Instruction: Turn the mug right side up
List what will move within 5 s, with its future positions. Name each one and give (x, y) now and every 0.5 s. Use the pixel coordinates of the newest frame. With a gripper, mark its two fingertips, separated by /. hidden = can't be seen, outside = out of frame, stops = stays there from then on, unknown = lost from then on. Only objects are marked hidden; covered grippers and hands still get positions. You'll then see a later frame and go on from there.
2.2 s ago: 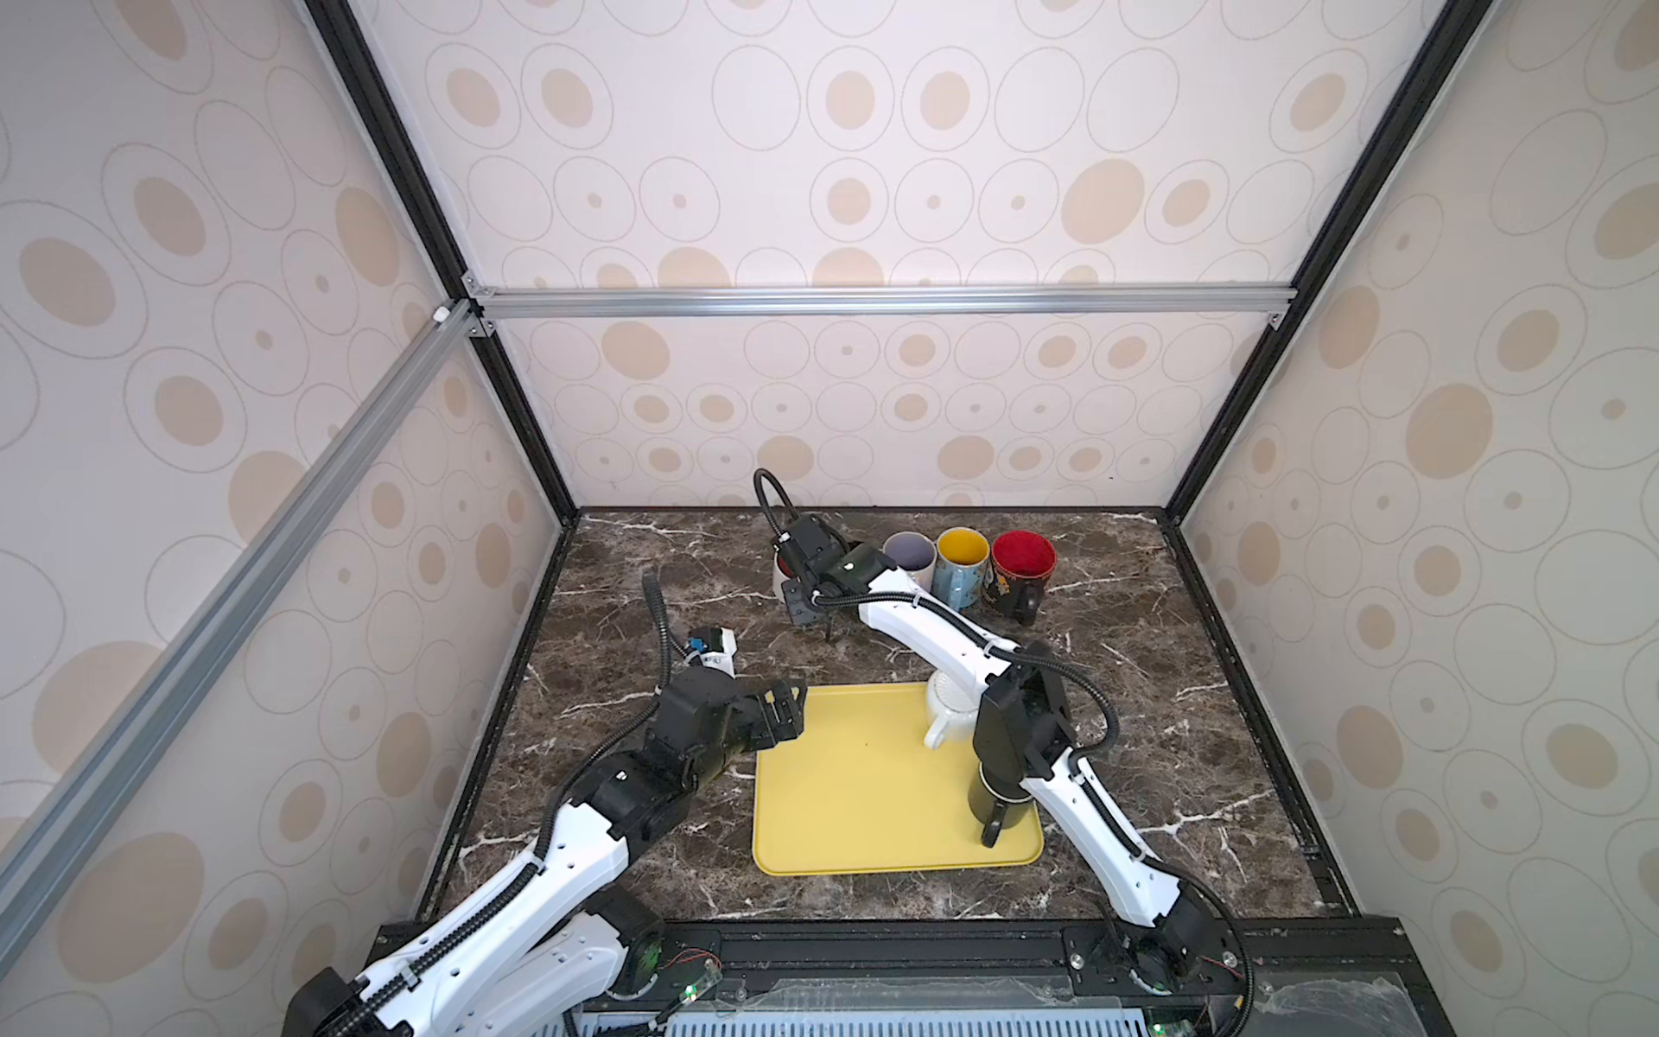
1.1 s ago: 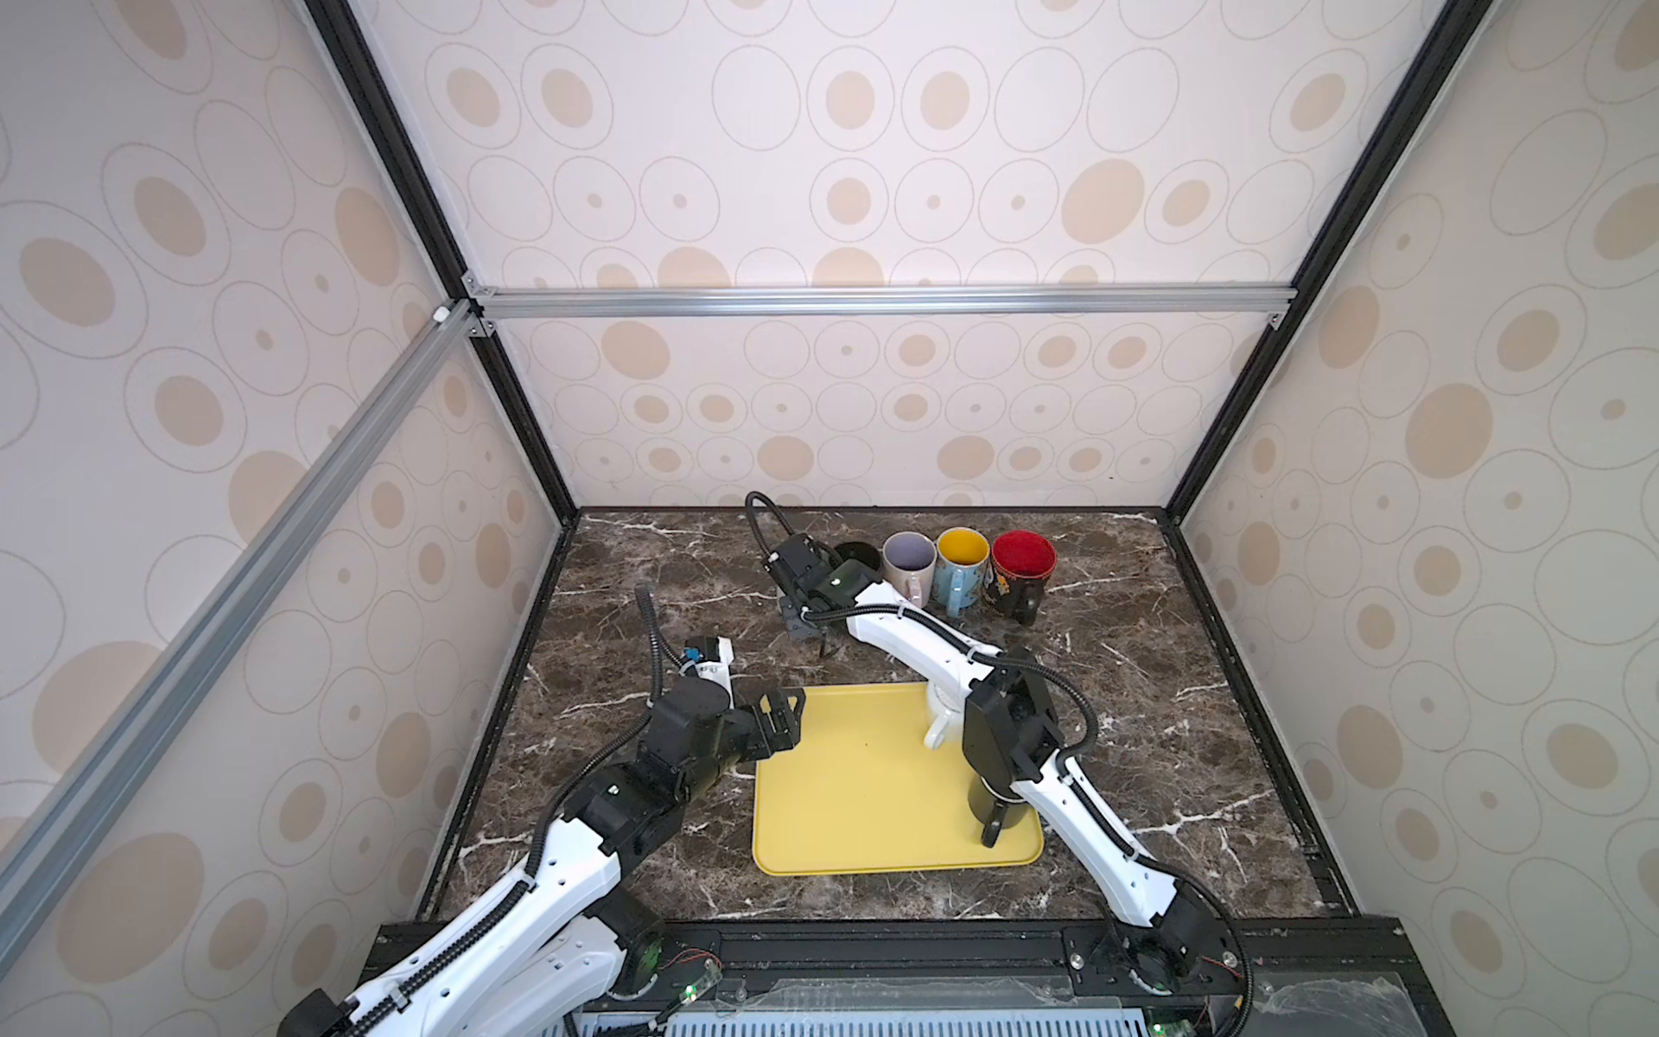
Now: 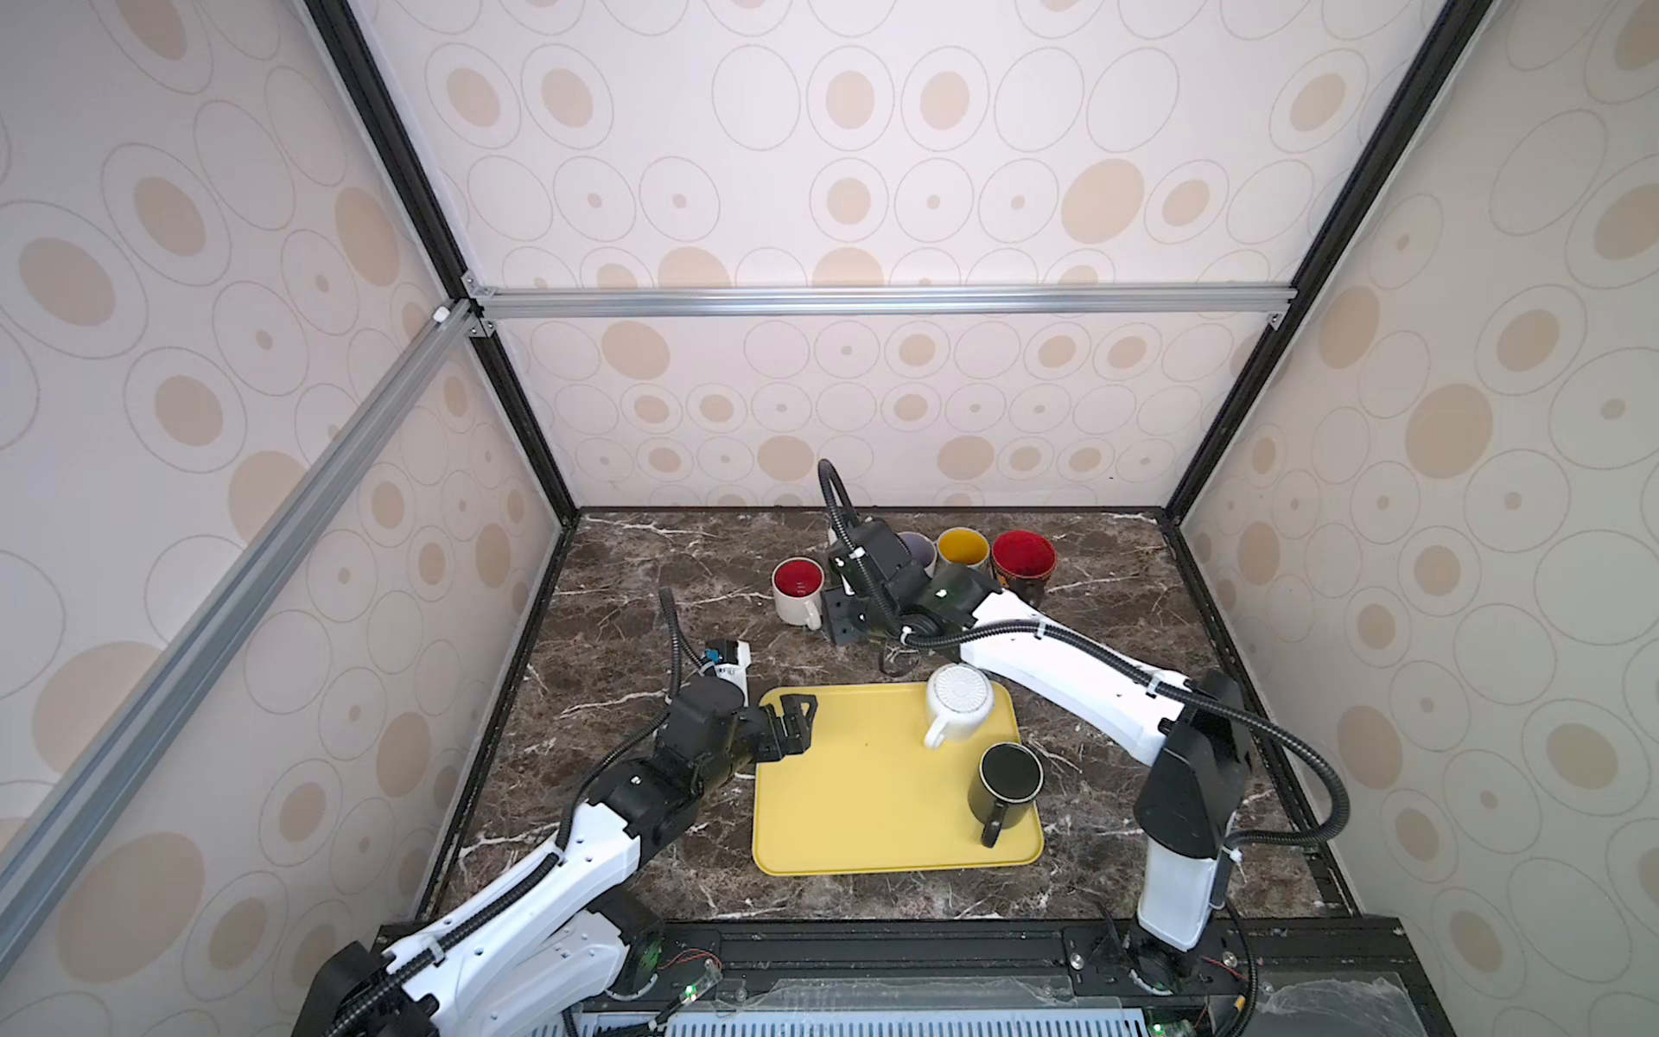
plain white mug: (957, 703) (957, 703) (957, 703) (957, 703) (957, 703) (957, 703) (957, 703) (957, 703) (957, 699) (944, 688) (924, 674)
robot's left gripper: (755, 710)/(812, 699) (786, 699)/(843, 695) (825, 704)/(887, 710) (839, 706)/(903, 718) (867, 707)/(928, 726) (906, 699)/(961, 723) (924, 721)/(954, 737) (941, 718)/(960, 729) (941, 720)/(948, 724) (911, 712)/(918, 716) (897, 698)/(904, 702)
robot's right gripper: (825, 610)/(856, 601) (888, 628)/(920, 618) (928, 631)/(961, 624) (924, 635)/(956, 628) (930, 660)/(961, 654) (975, 670)/(1006, 667) (988, 682)/(1018, 681) stops

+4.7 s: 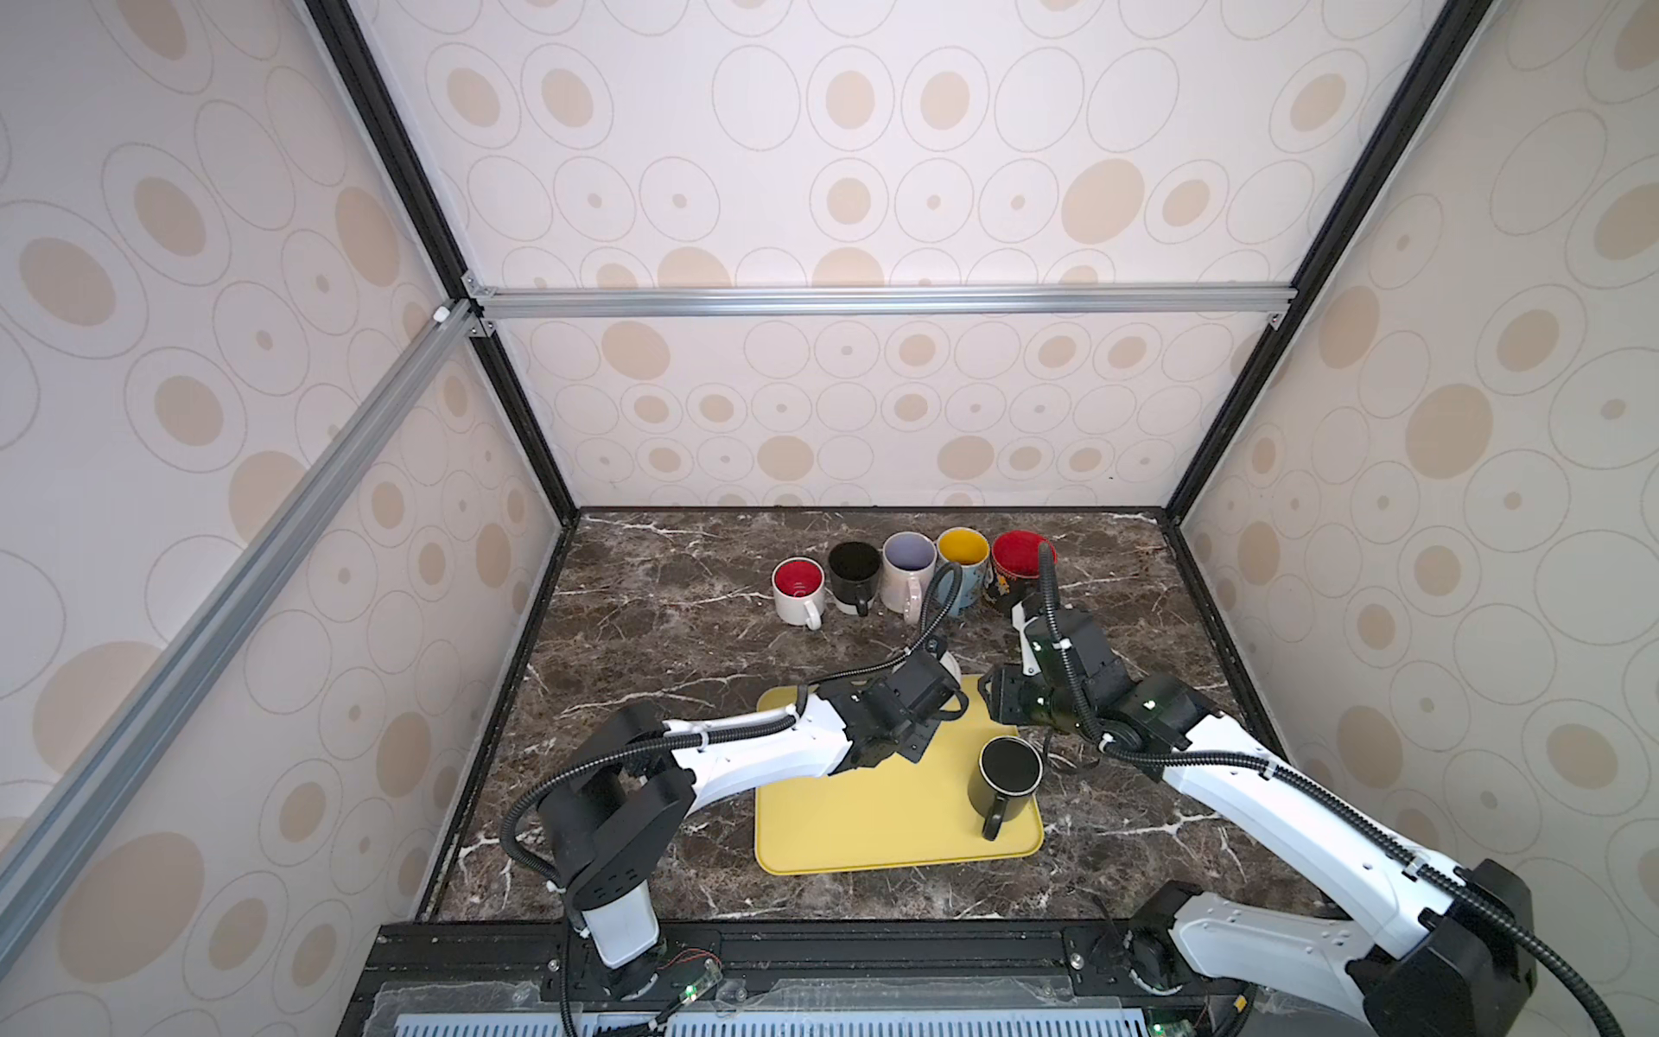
plain white mug: (933, 682) (918, 669) (892, 650) (868, 633) (855, 602) (861, 583) (861, 576) (861, 569) (858, 565) (831, 560) (762, 554)
robot's left gripper: (906, 707)/(913, 710) (890, 696)/(898, 699) (875, 686)/(883, 688) (853, 665)/(861, 666) (844, 640)/(850, 639) (850, 628)/(853, 626) (857, 617)/(859, 615) (863, 612)/(864, 610) (844, 632)/(864, 614) (744, 649)/(799, 633) (699, 696)/(761, 675)
robot's right gripper: (983, 682)/(1009, 684) (978, 678)/(1003, 680) (972, 679)/(997, 681) (952, 664)/(975, 666) (922, 646)/(938, 648) (897, 625)/(903, 630) (887, 611)/(886, 616) (875, 604)/(873, 608) (864, 606)/(864, 609) (833, 589)/(837, 591) (776, 581)/(782, 579)

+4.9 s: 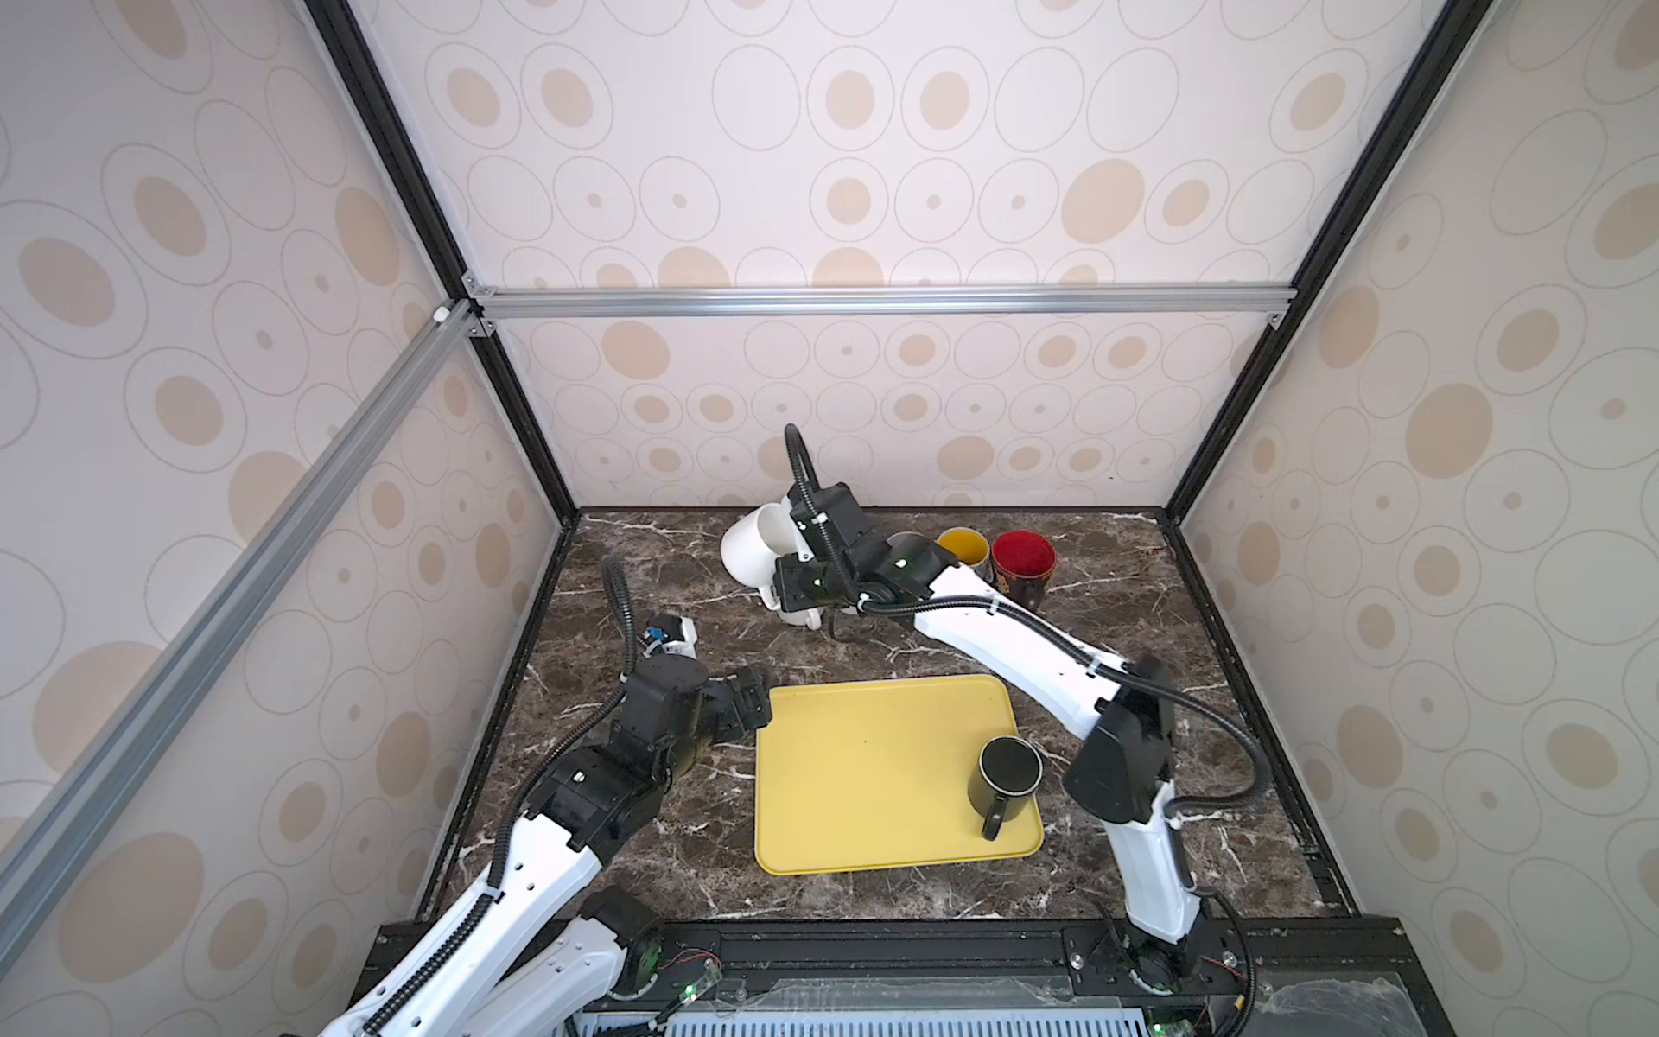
plain white mug: (765, 550) (752, 571) (748, 584) (747, 595) stops
robot's left gripper: (701, 693)/(764, 672) (704, 707)/(764, 688) (705, 709)/(765, 691) (709, 730)/(766, 712) (714, 727)/(770, 710) (718, 727)/(774, 711) (715, 725)/(771, 709) (716, 724)/(774, 710) (725, 706)/(783, 693) (753, 694)/(811, 681) (769, 692)/(828, 683)
robot's right gripper: (779, 578)/(786, 577) (766, 600)/(773, 598) (752, 622)/(758, 619) (759, 615)/(765, 613) (761, 625)/(768, 623) (764, 627)/(771, 625) (759, 624)/(772, 619) (758, 630)/(777, 624) (778, 603)/(802, 594) (870, 632)/(896, 622) (948, 665)/(980, 656)

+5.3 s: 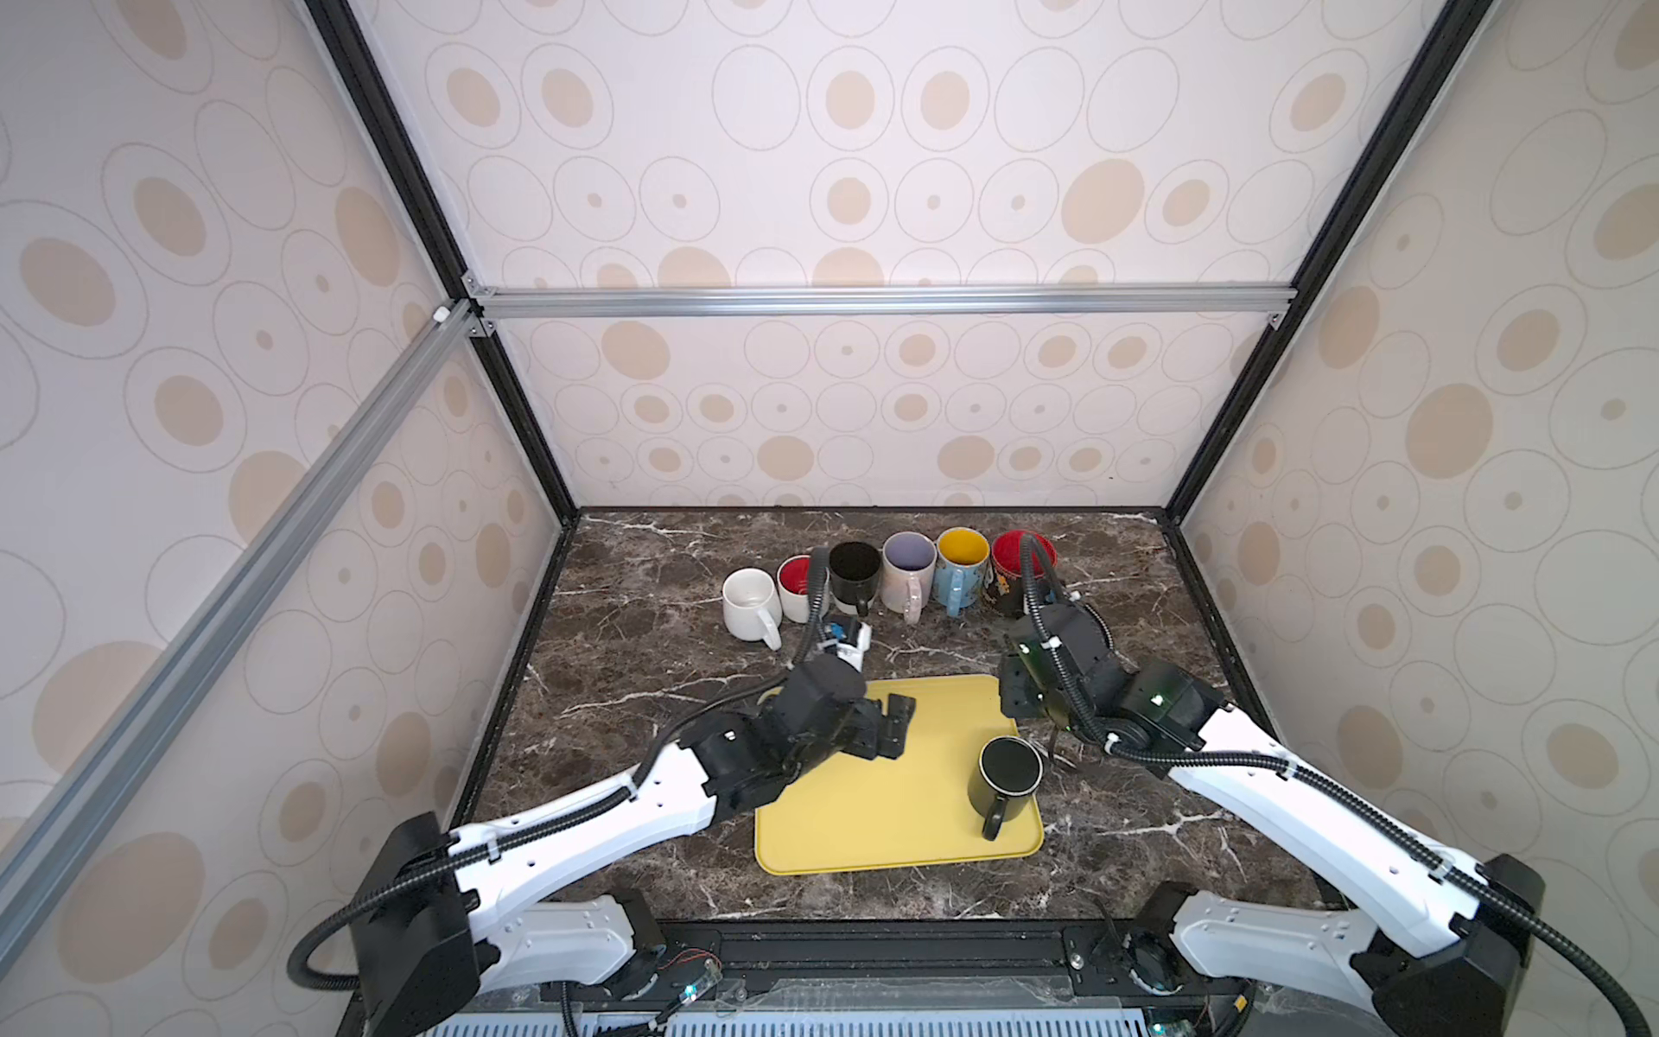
black mug: (1003, 783) (1003, 783) (1003, 783) (1003, 782) (1003, 776) (1001, 770) (1001, 765) (1002, 762) (1003, 760) (1001, 749) (946, 700)
robot's left gripper: (847, 692)/(911, 704) (918, 748)/(980, 780) (956, 774)/(1019, 816) (952, 779)/(1012, 823) (933, 767)/(987, 803) (955, 772)/(991, 797) (966, 769)/(987, 783) (967, 766)/(988, 780) (969, 768)/(983, 778) (956, 753)/(964, 758) (915, 718)/(923, 723)
robot's right gripper: (1002, 668)/(1034, 667) (1034, 687)/(1066, 692) (1060, 711)/(1091, 718) (1068, 716)/(1098, 723) (1068, 715)/(1099, 722) (1066, 716)/(1096, 723) (1068, 718)/(1096, 725) (1064, 719)/(1090, 726) (1063, 720)/(1088, 727) (1062, 727)/(1086, 733) (1050, 727)/(1074, 732)

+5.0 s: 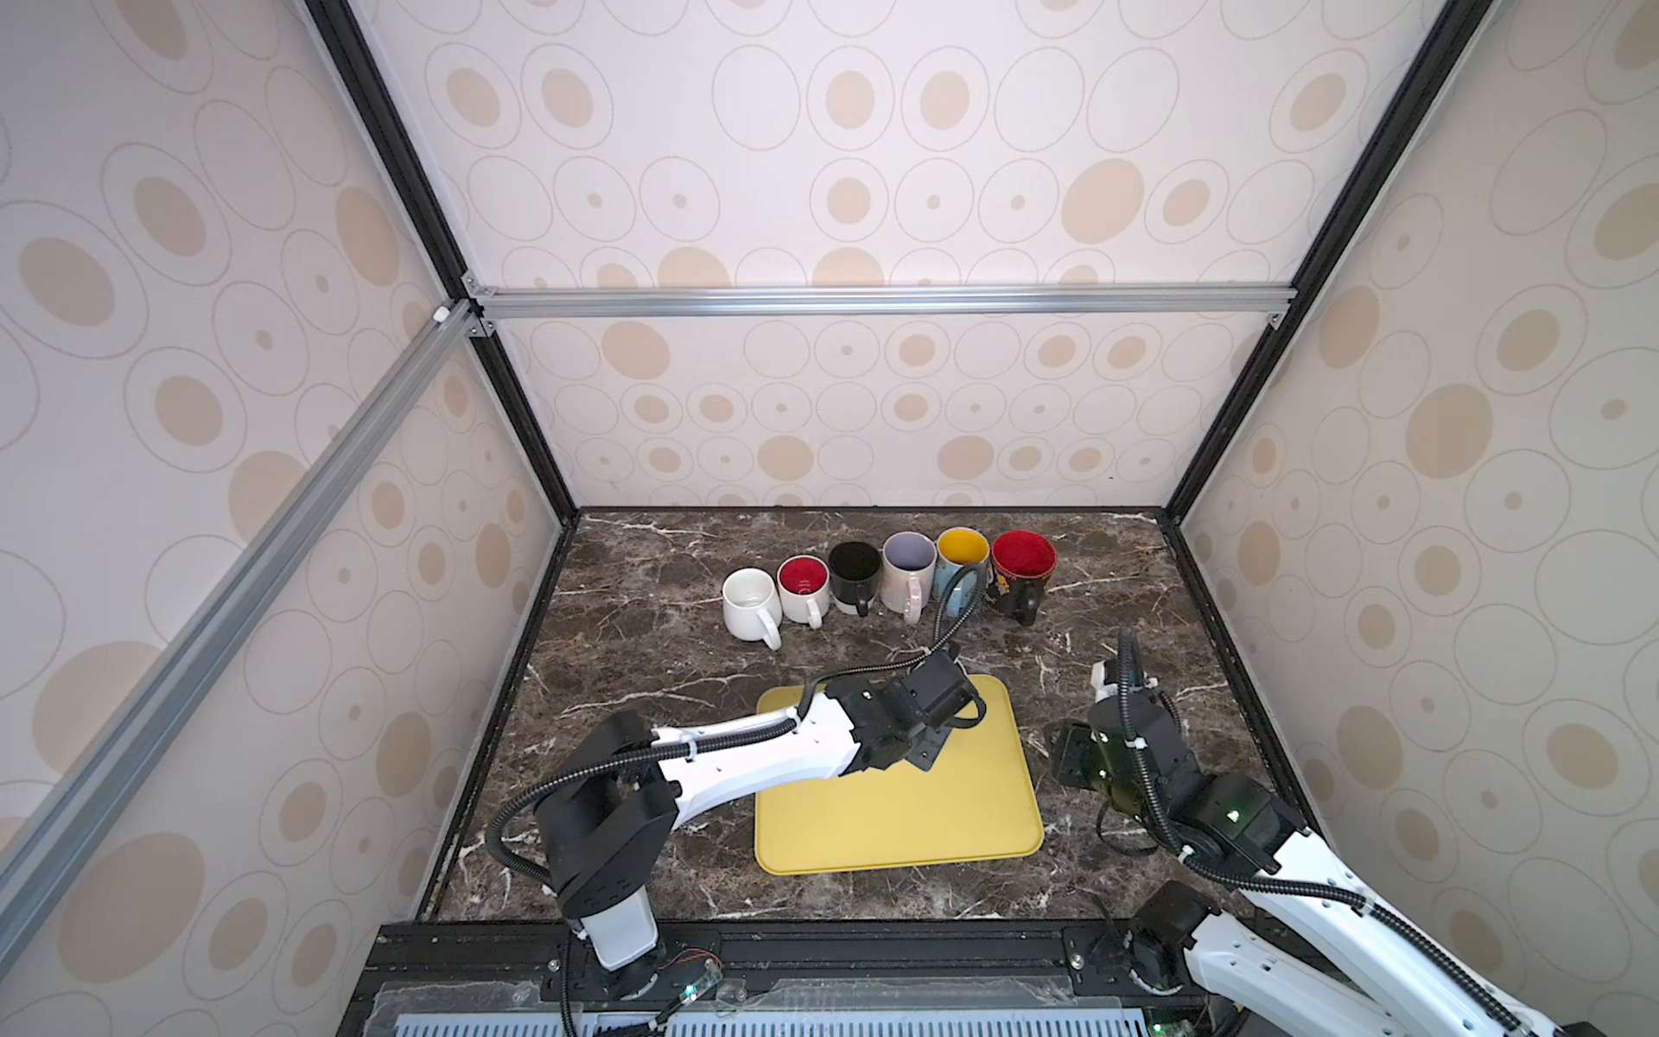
black mug: (946, 700) (931, 661) (934, 636) (942, 614) (949, 603) (957, 596) (964, 588) (958, 586) (940, 582) (869, 583) (769, 602)
robot's left gripper: (915, 718)/(923, 723) (912, 686)/(920, 690) (915, 661)/(923, 662) (926, 651)/(932, 650) (947, 641)/(950, 640) (958, 639)/(960, 637) (961, 636)/(962, 634) (941, 642)/(953, 627) (843, 638)/(891, 623) (786, 667)/(843, 652) (678, 693)/(737, 657)
robot's right gripper: (1050, 727)/(1074, 732) (1017, 726)/(1038, 730) (1000, 699)/(1013, 705) (985, 651)/(985, 659) (987, 649)/(985, 654) (980, 639)/(977, 644) (960, 631)/(958, 633) (952, 635)/(952, 639) (951, 631)/(953, 634) (875, 623)/(879, 624) (784, 639)/(790, 637)

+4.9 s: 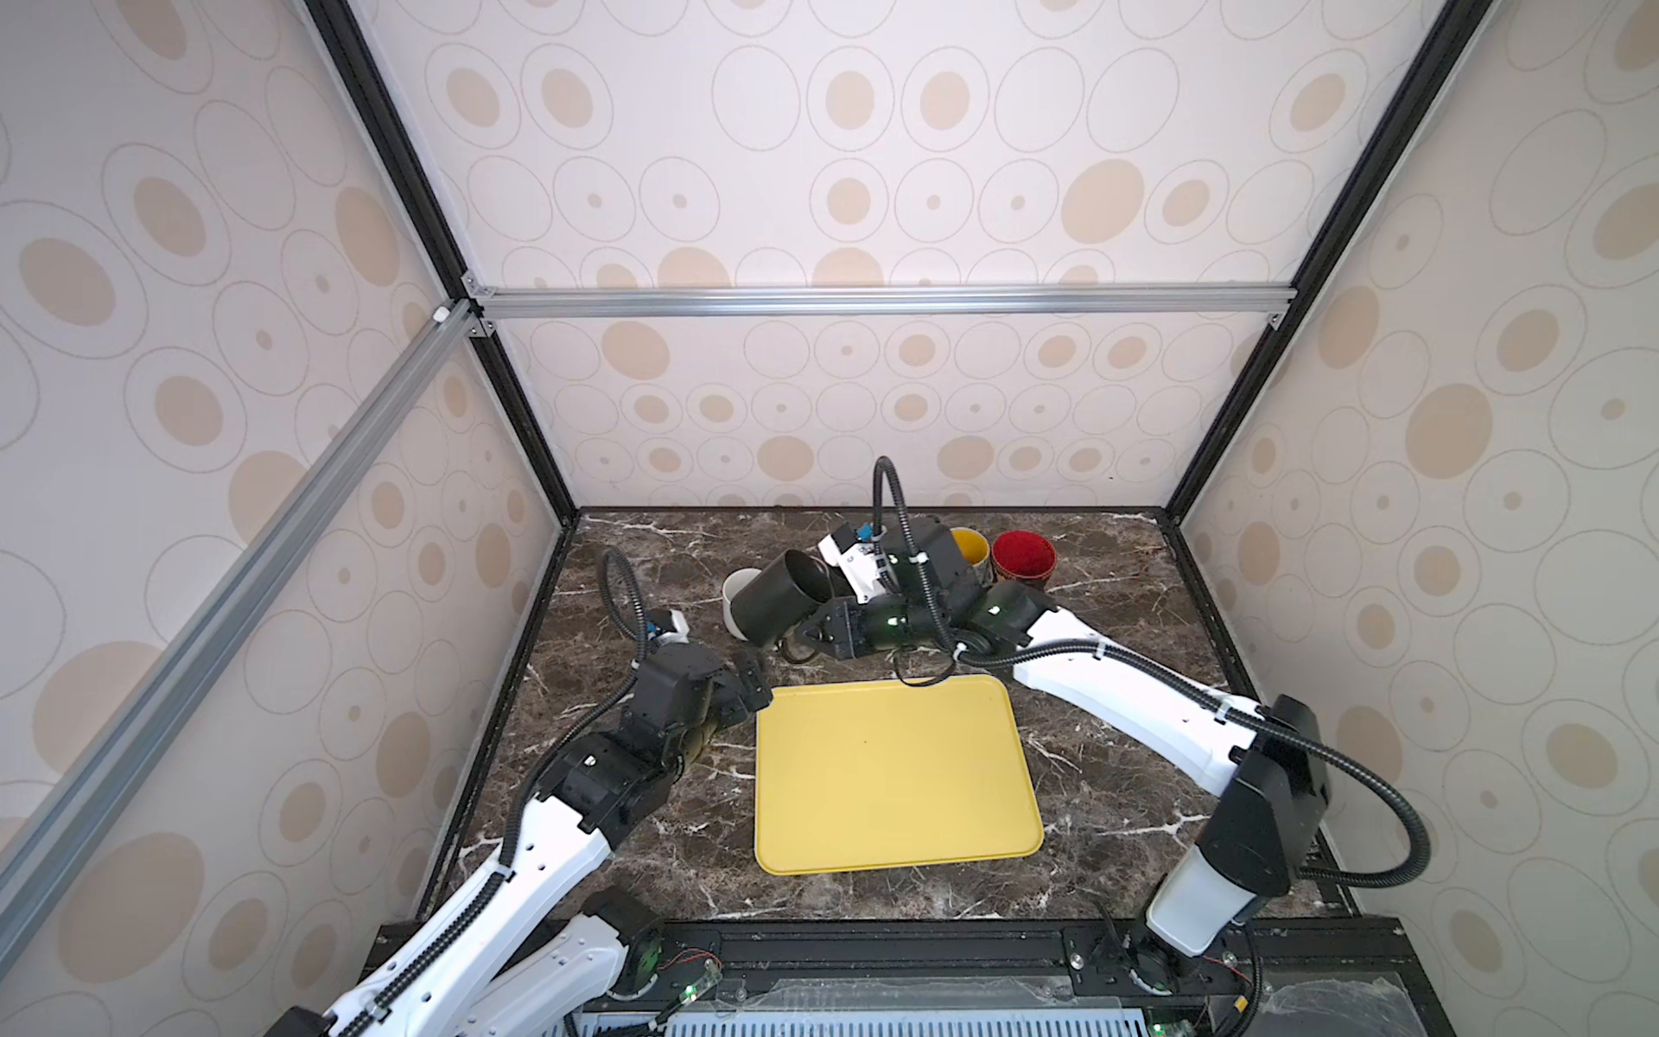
black mug: (778, 599) (736, 617) (718, 617) (713, 630) stops
robot's left gripper: (698, 688)/(758, 657) (664, 705)/(720, 667) (674, 709)/(728, 673) (678, 716)/(729, 682) (681, 728)/(732, 696) (681, 729)/(732, 697) (682, 729)/(733, 697) (685, 710)/(738, 682) (727, 693)/(787, 677) (740, 663)/(805, 656) (696, 652)/(766, 648)
robot's right gripper: (799, 635)/(805, 633) (751, 644)/(758, 641) (730, 643)/(737, 639) (725, 656)/(732, 652) (720, 652)/(729, 646) (711, 642)/(724, 635) (707, 642)/(721, 634) (743, 584)/(760, 573) (897, 646)/(914, 638) (1006, 665)/(1072, 657) (1020, 682)/(1087, 672)

